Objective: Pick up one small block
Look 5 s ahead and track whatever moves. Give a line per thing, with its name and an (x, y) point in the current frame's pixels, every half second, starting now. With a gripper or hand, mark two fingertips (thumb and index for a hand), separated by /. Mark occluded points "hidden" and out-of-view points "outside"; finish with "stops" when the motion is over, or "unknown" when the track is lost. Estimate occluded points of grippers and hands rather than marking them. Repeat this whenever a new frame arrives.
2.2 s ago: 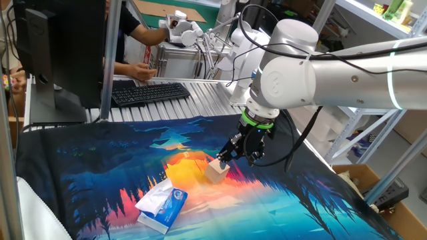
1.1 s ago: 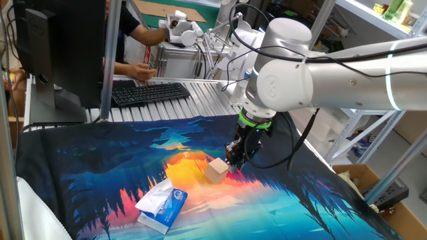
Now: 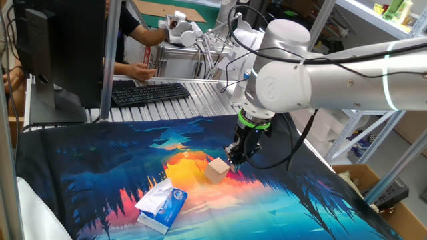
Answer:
black two-finger gripper: (234, 171)/(236, 171) (232, 169)/(235, 169) (229, 165)/(232, 164) (227, 157)/(230, 157) (227, 153)/(230, 153) (228, 153)/(230, 153) (229, 153)/(231, 154) (230, 154)/(232, 155) (229, 155)/(231, 156) (224, 155)/(232, 159) (218, 153)/(236, 163)

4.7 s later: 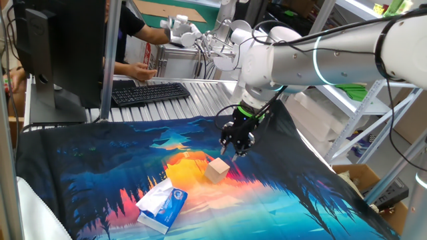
black two-finger gripper: (222, 155)/(233, 161) (216, 151)/(238, 165) (213, 151)/(238, 167) (213, 151)/(238, 167) (213, 151)/(238, 167) (213, 151)/(238, 167) (213, 151)/(239, 167) (213, 152)/(239, 166) (213, 153)/(240, 166) (213, 154)/(239, 166) (215, 156)/(237, 166)
human hand on the right: (172, 26)/(178, 24) (171, 28)/(177, 26) (169, 30)/(175, 28) (169, 30)/(175, 28) (170, 28)/(176, 26) (172, 27)/(178, 25) (173, 24)/(179, 22) (175, 18)/(181, 16) (177, 14)/(183, 12) stops

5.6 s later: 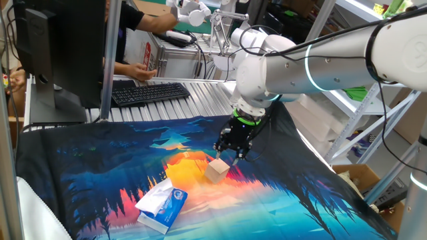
black two-finger gripper: (217, 159)/(234, 165) (221, 161)/(229, 164) (222, 162)/(228, 164) (219, 160)/(232, 165) (214, 156)/(238, 165) (213, 154)/(240, 165) (213, 153)/(240, 165) (211, 154)/(239, 166) (209, 155)/(236, 167) stops
human hand on the right: (179, 10)/(185, 8) (179, 10)/(185, 8) (179, 10)/(185, 8) (178, 10)/(184, 8) (177, 12)/(183, 10) (175, 13)/(181, 11) (175, 13)/(181, 11) (174, 14)/(180, 12) stops

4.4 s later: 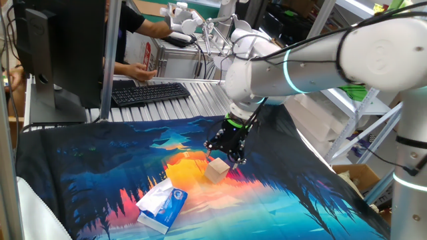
small wooden block: (217, 171) (217, 171) (217, 171) (217, 171) (217, 171) (216, 170) (215, 170) (217, 169) (224, 166) (228, 164) (234, 165)
black two-finger gripper: (207, 157)/(234, 169) (207, 157)/(233, 171) (207, 158)/(230, 172) (207, 159)/(229, 174) (208, 160)/(228, 174) (209, 161)/(226, 174) (209, 162)/(224, 173) (211, 161)/(226, 171) (216, 159)/(234, 167) (218, 159)/(238, 162) (225, 162)/(244, 160)
human hand on the right: (172, 16)/(178, 14) (172, 16)/(178, 14) (171, 17)/(177, 15) (171, 18)/(177, 16) (171, 18)/(177, 16) (171, 18)/(177, 16) (171, 18)/(177, 16) (173, 15)/(179, 13) (174, 12)/(180, 10) (175, 8)/(181, 6) (177, 6)/(183, 4)

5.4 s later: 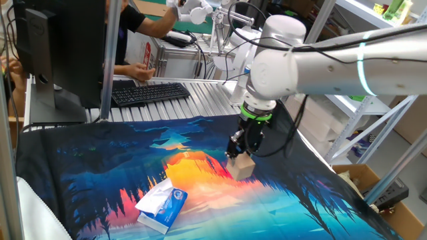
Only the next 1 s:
small wooden block: (240, 167) (247, 170) (250, 171)
black two-finger gripper: (232, 165)/(248, 159) (239, 169)/(254, 161) (242, 170)/(257, 162)
human hand on the left: (146, 66)/(155, 70) (151, 69)/(156, 69) (163, 82)/(173, 78)

